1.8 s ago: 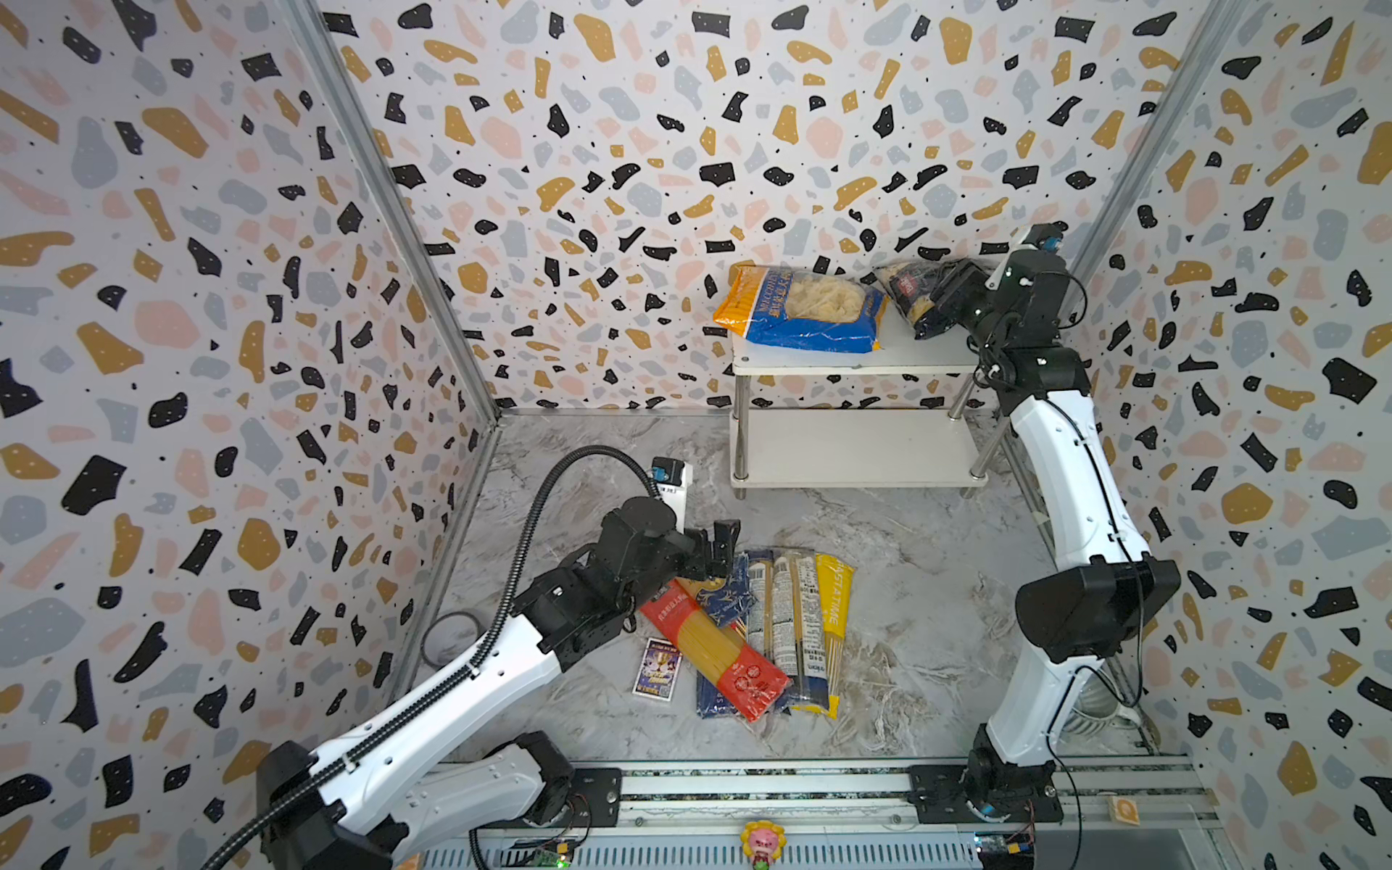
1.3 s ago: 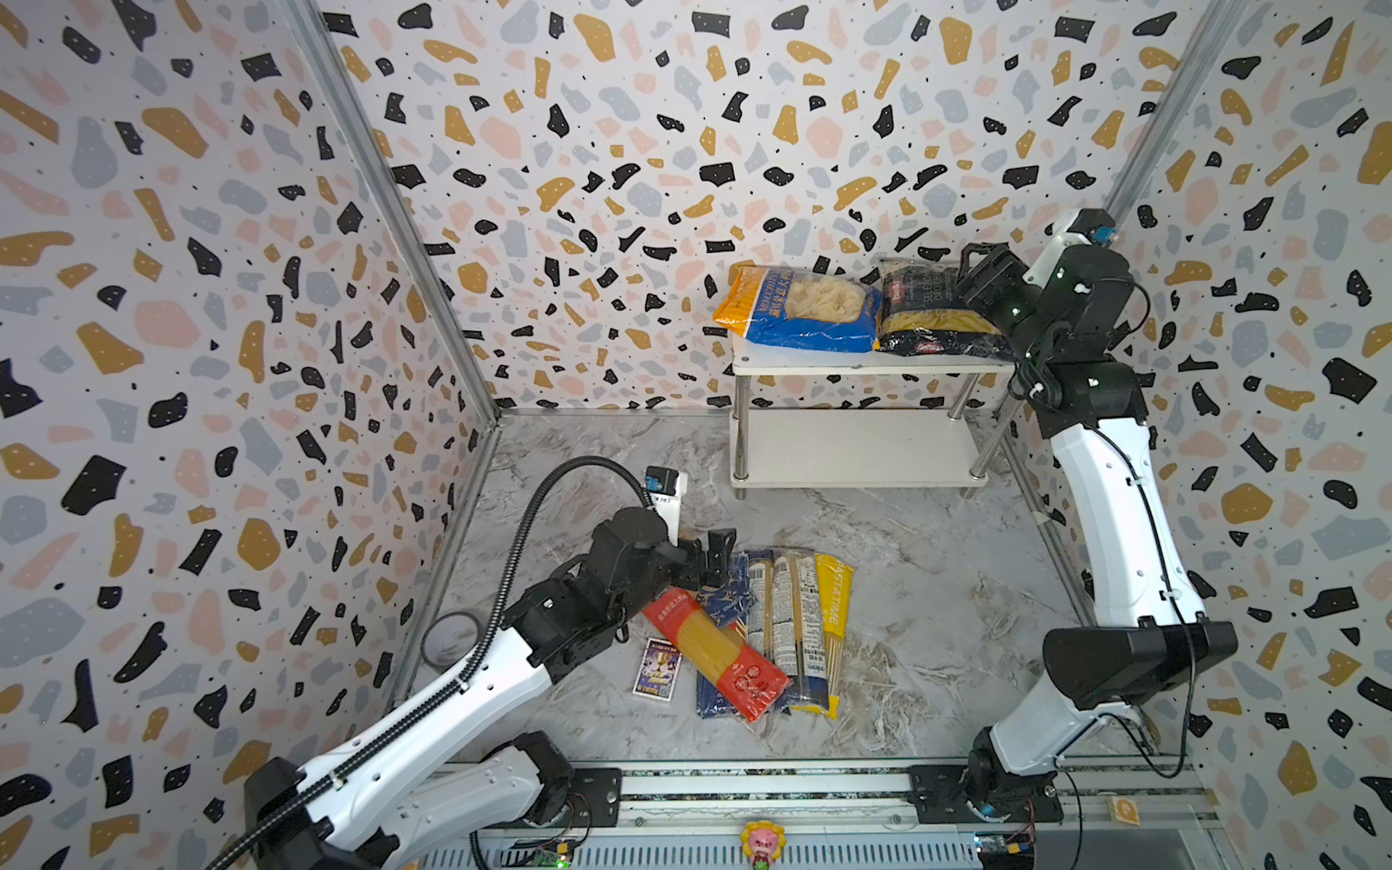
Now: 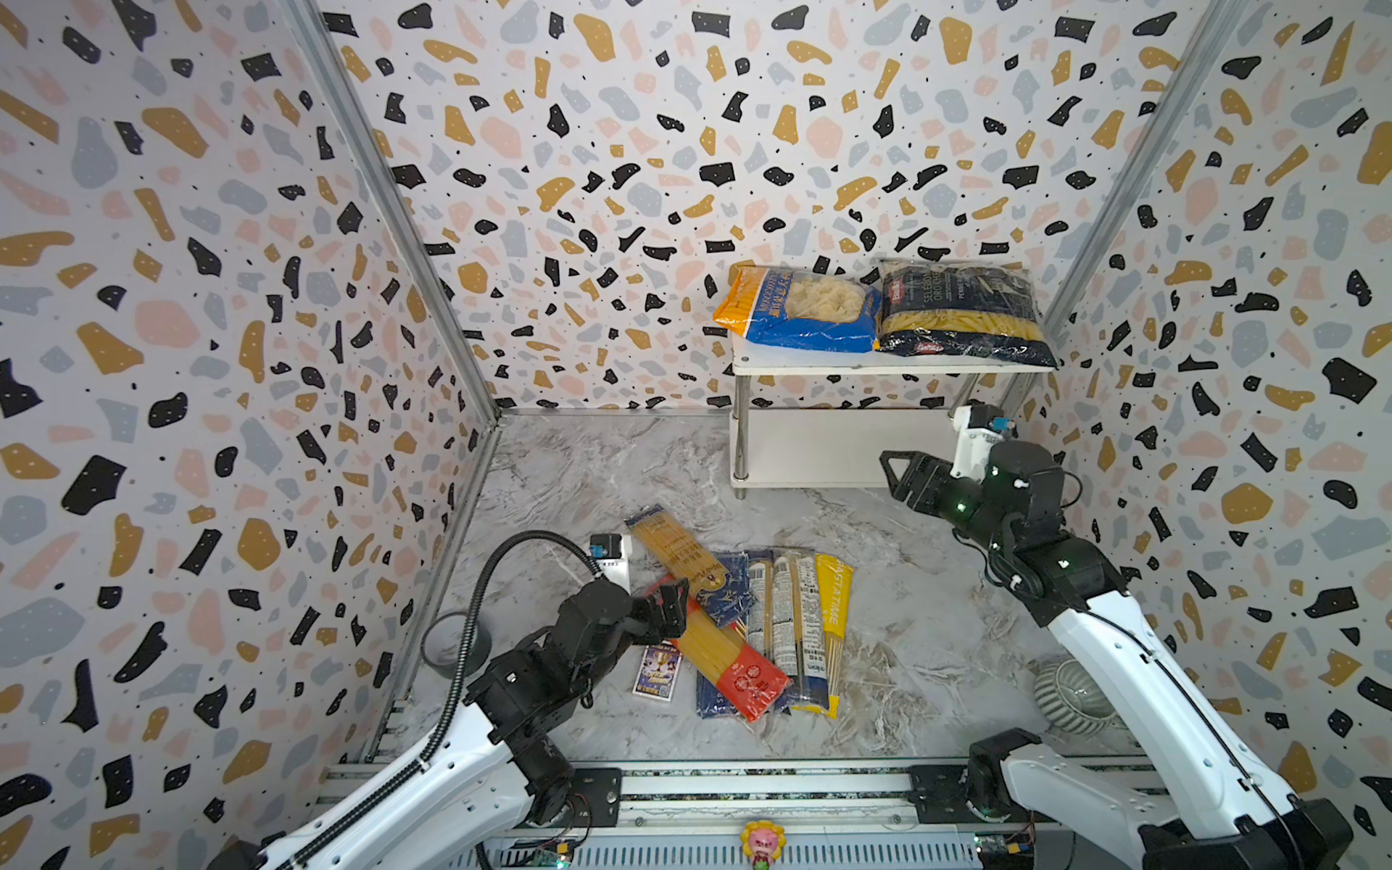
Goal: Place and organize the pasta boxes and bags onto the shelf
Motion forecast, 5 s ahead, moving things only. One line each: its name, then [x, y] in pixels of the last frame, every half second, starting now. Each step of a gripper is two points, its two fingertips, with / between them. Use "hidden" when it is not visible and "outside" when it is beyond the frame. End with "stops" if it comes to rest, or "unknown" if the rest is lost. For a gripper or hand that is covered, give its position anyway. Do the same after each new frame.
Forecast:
spaghetti bag with blue ends: [687, 563] [687, 563] [687, 563] [687, 563] [687, 563] [687, 563] [685, 563] [687, 564] [717, 580] [767, 561] [831, 537]
robot's left gripper: [630, 585]/[687, 583] [622, 597]/[677, 594] [623, 607]/[677, 603] [622, 609]/[678, 603] [614, 598]/[671, 591] [606, 590]/[663, 583] [601, 590]/[659, 584] [598, 591]/[656, 584] [600, 589]/[658, 583] [647, 583]/[702, 581] [680, 572]/[734, 573]
robot's right gripper: [880, 456]/[911, 466] [812, 557]/[843, 560] [766, 597]/[797, 592] [725, 598]/[761, 586] [700, 593]/[736, 578] [681, 590]/[716, 573] [677, 585]/[706, 570] [684, 582]/[699, 575] [719, 596]/[730, 591] [755, 590]/[766, 587] [825, 556]/[835, 556]

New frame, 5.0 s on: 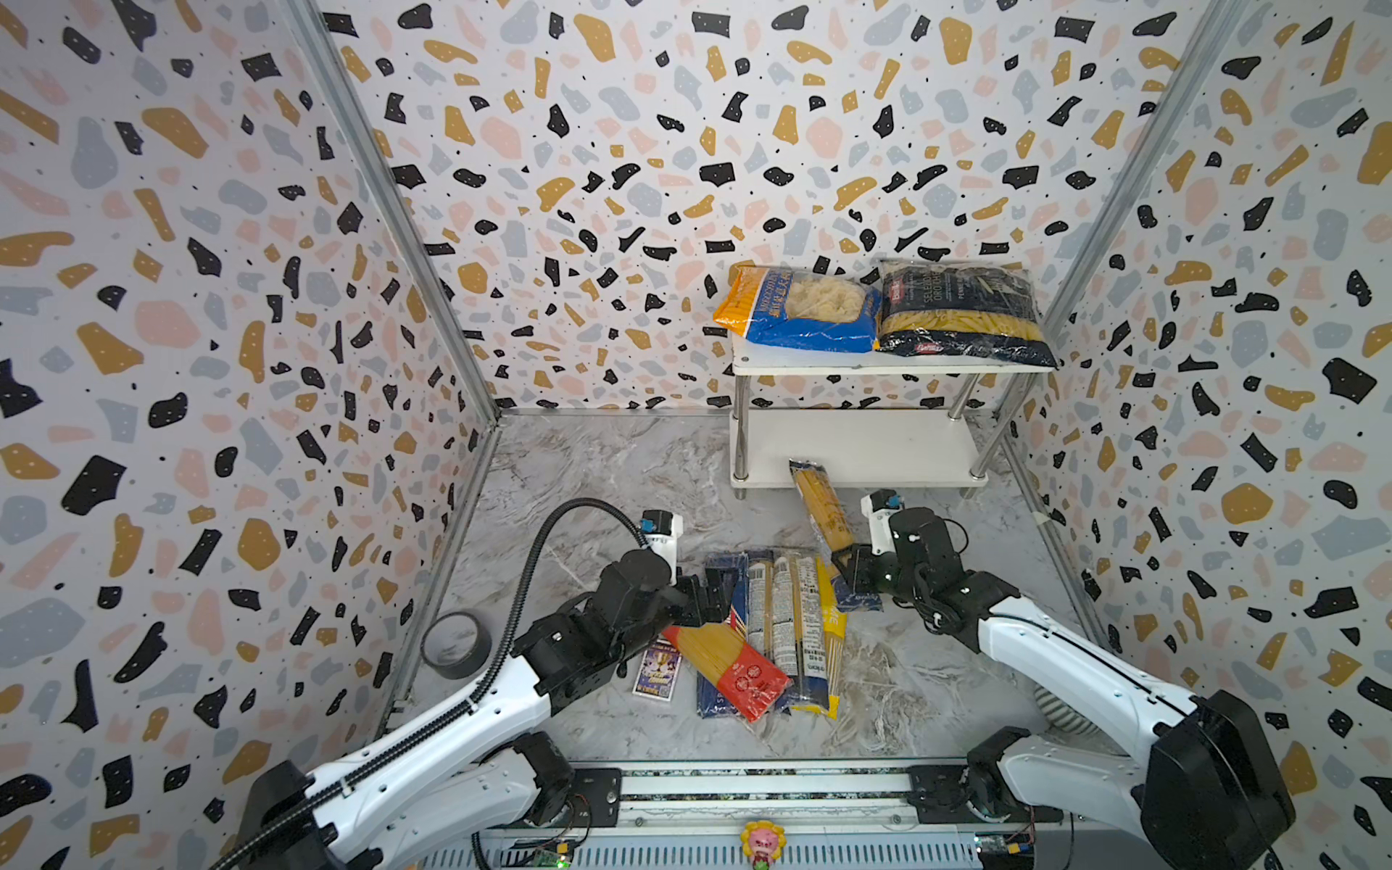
spaghetti bag with blue ends: [835, 535] [841, 497] [820, 454] [784, 437] [770, 437] stops
robot's left gripper: [683, 571]/[737, 574] [718, 557]/[774, 569] [686, 555]/[745, 568] [678, 559]/[737, 572] [670, 561]/[729, 574] [668, 564]/[727, 577] [665, 571]/[723, 584] [665, 585]/[722, 596] [641, 576]/[700, 592] [621, 545]/[687, 570] [629, 536]/[695, 568]
robot's right gripper: [828, 554]/[838, 555] [838, 517]/[848, 520] [813, 463]/[821, 467] [780, 455]/[788, 459] [763, 445]/[771, 449] [753, 417]/[771, 427] [767, 432]/[788, 442] [741, 537]/[771, 534] [734, 628]/[768, 615] [716, 675]/[754, 651] [696, 678]/[736, 646]

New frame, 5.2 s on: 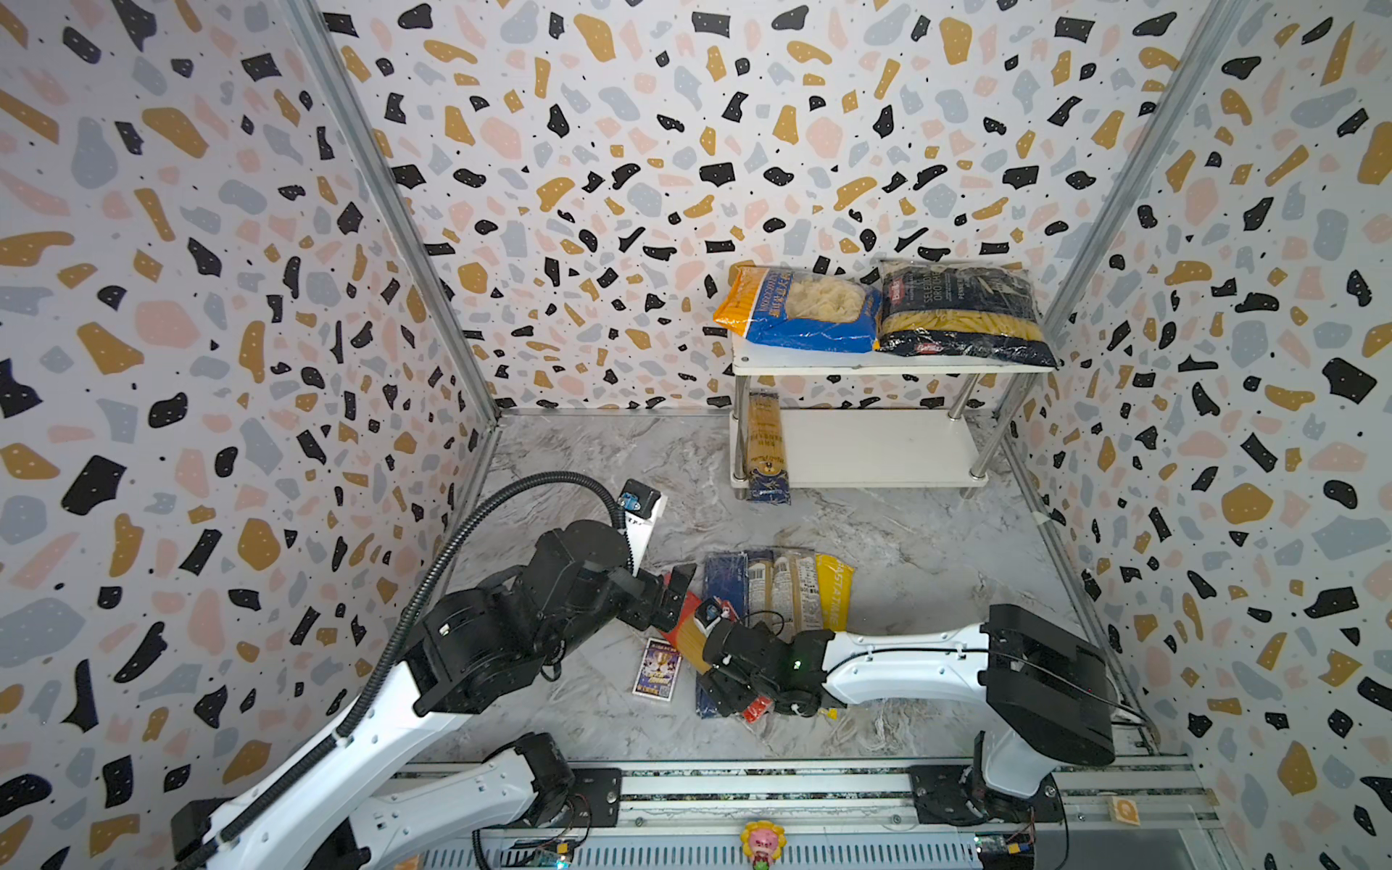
red spaghetti bag: [711, 648] [725, 640] [750, 615] [816, 548] [862, 507] [849, 453] [825, 443] [804, 445] stops
robot's left gripper: [629, 535]/[694, 569] [625, 535]/[691, 570] [625, 537]/[691, 571] [673, 538]/[734, 570] [725, 535]/[780, 569] [738, 522]/[793, 559] [727, 529]/[781, 567] [714, 531]/[769, 569] [708, 533]/[763, 571] [702, 533]/[758, 570] [676, 559]/[734, 590]
robot's right gripper: [697, 682]/[735, 650] [707, 661]/[726, 646] [745, 639]/[760, 630] [815, 569]/[830, 567] [856, 538]/[871, 541] [839, 465]/[853, 469] [810, 449]/[822, 454] [791, 443]/[815, 453] [793, 440]/[816, 449] [795, 446]/[820, 454] [793, 480]/[827, 485]

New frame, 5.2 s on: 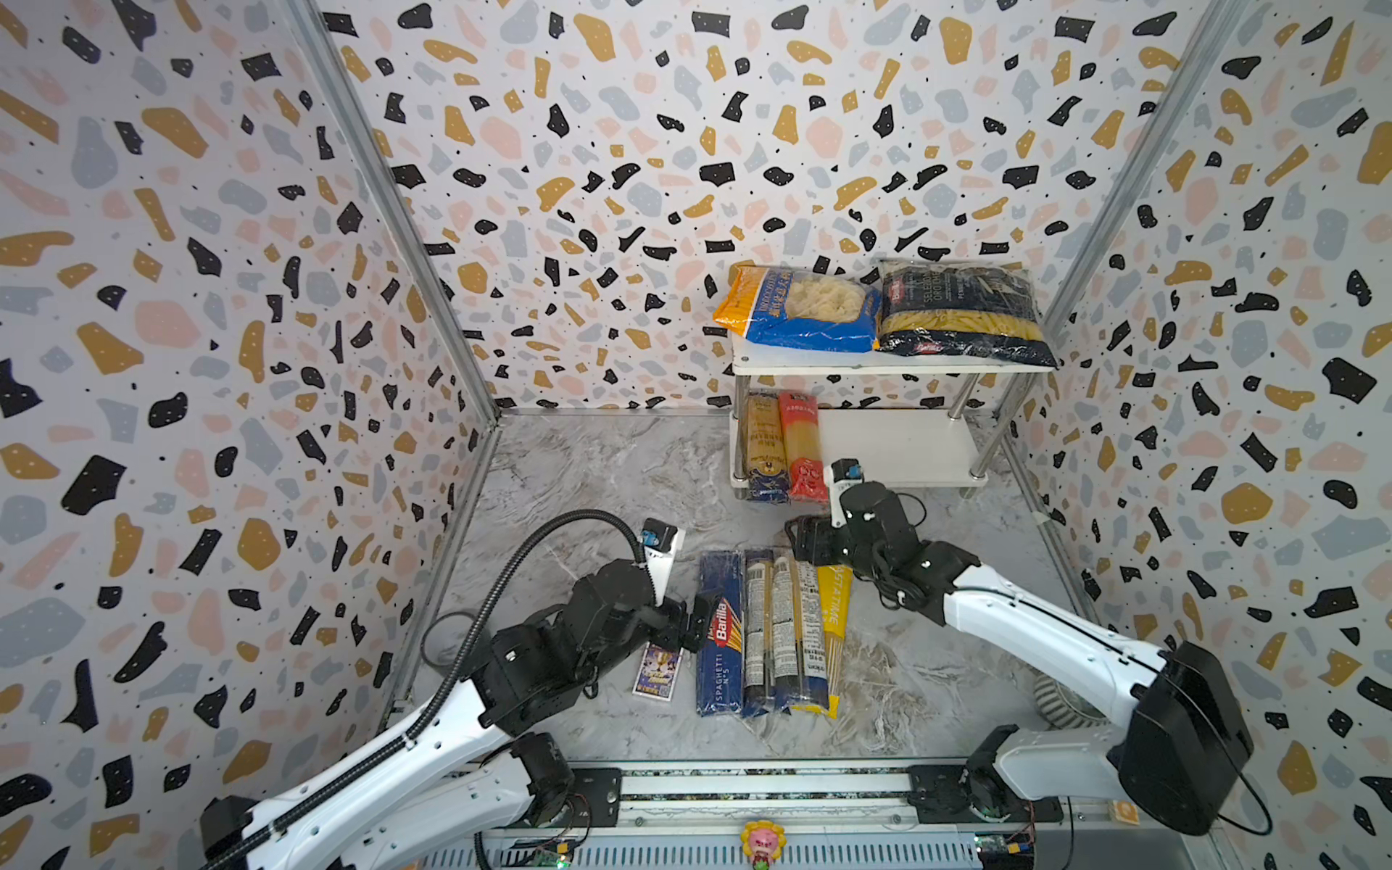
clear spaghetti bag with white label: [798, 629] [798, 629] [797, 629] [796, 628] [798, 624] [811, 612] [824, 600] [839, 553] [847, 499] [855, 446] [847, 446]
robot's left gripper: [661, 568]/[720, 594] [653, 588]/[711, 610] [654, 591]/[711, 612] [657, 592]/[714, 613] [659, 591]/[716, 612] [666, 581]/[724, 600] [678, 560]/[738, 580] [696, 530]/[757, 554] [716, 514]/[776, 544] [715, 524]/[772, 557] [714, 525]/[770, 558]
robot's right gripper: [785, 522]/[822, 523] [771, 631]/[815, 627] [764, 652]/[813, 650] [762, 654]/[810, 653] [775, 648]/[799, 648] [803, 638]/[819, 639] [821, 616]/[833, 618] [850, 560]/[861, 564] [865, 488]/[874, 495] [852, 452]/[860, 459] [840, 450]/[852, 458]

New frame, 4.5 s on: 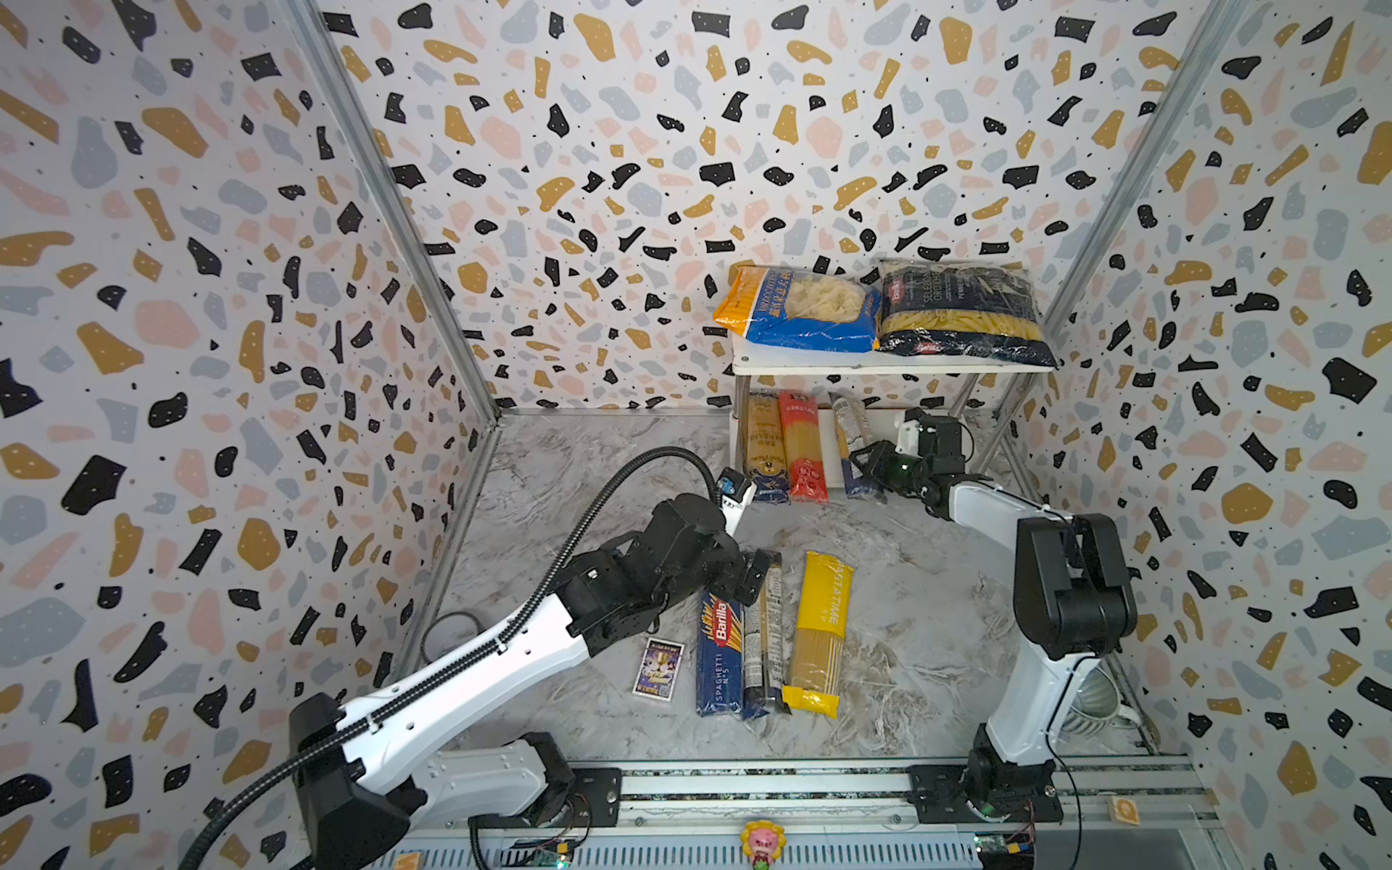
yellow spaghetti bag: [820, 633] [820, 633] [820, 633] [820, 633] [820, 633] [820, 633] [821, 631] [822, 629] [838, 618] [866, 591] [892, 533]
robot's left gripper: [715, 524]/[772, 557] [714, 525]/[770, 558] [704, 529]/[761, 562] [678, 544]/[737, 573] [664, 556]/[722, 585] [657, 574]/[714, 604] [664, 580]/[719, 609] [674, 581]/[729, 610] [684, 577]/[739, 605] [700, 547]/[757, 575] [716, 525]/[774, 556]
robot's right gripper: [852, 452]/[860, 459] [840, 450]/[852, 458] [833, 441]/[856, 453] [822, 480]/[858, 490] [786, 606]/[836, 613] [789, 654]/[841, 663] [781, 657]/[833, 665] [799, 651]/[821, 655] [823, 645]/[841, 648] [852, 608]/[867, 612] [881, 544]/[896, 550]

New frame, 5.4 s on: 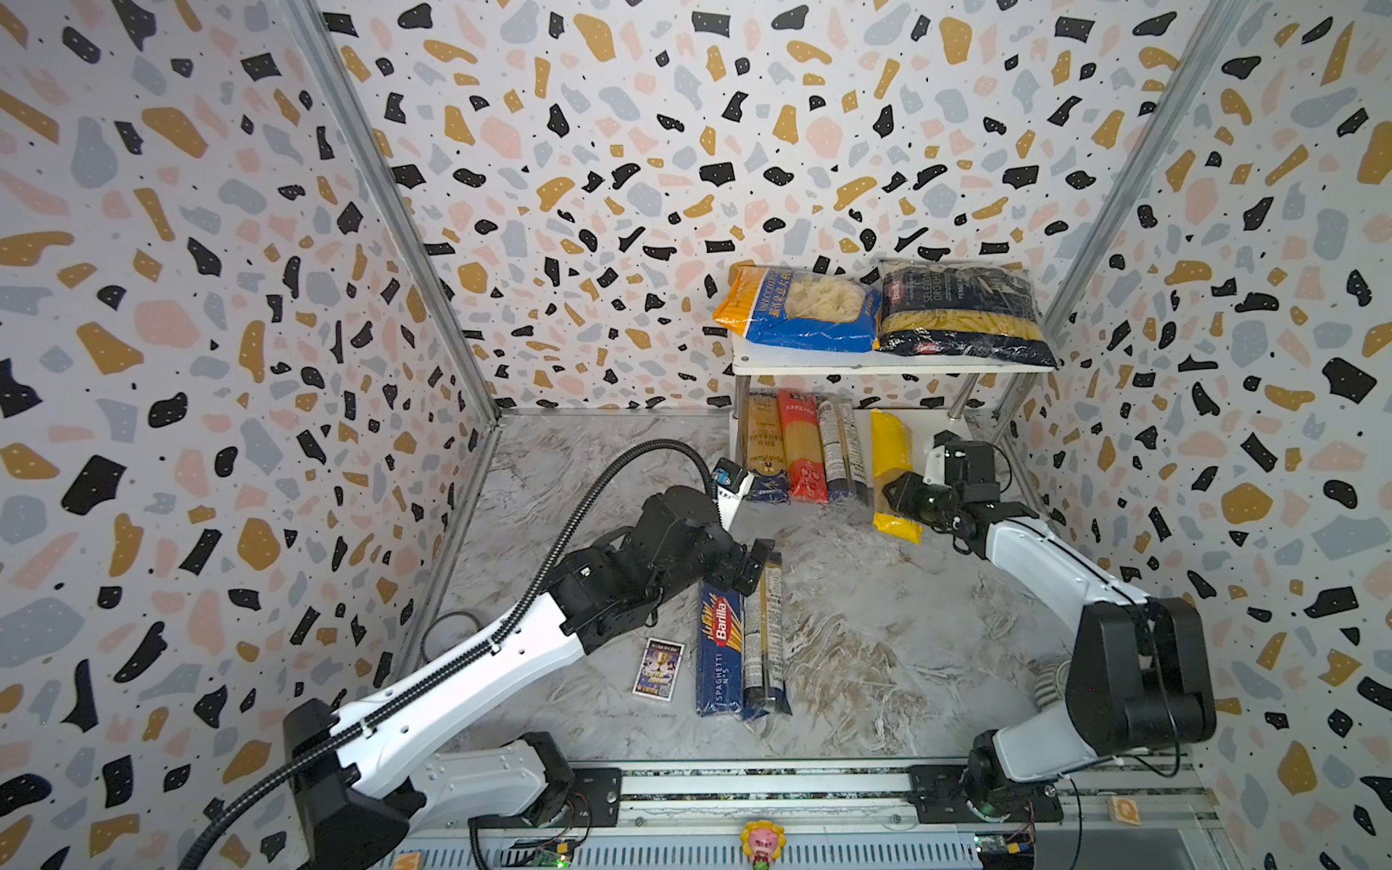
yellow spaghetti bag: [892, 474] [887, 444] [874, 442] stops
robot's left gripper: [714, 511]/[772, 545] [714, 505]/[772, 539] [719, 506]/[776, 540] [711, 509]/[769, 542] [695, 521]/[754, 552] [678, 545]/[735, 576] [645, 563]/[702, 597] [634, 566]/[692, 599] [633, 566]/[691, 599] [636, 566]/[694, 599] [647, 564]/[705, 596]
robot's right gripper: [885, 485]/[898, 491] [880, 453]/[891, 458] [869, 446]/[888, 454] [873, 431]/[900, 440] [889, 479]/[920, 490] [825, 559]/[860, 563] [773, 647]/[813, 645] [739, 667]/[783, 660] [728, 676]/[772, 669] [731, 672]/[772, 667] [750, 665]/[771, 665]

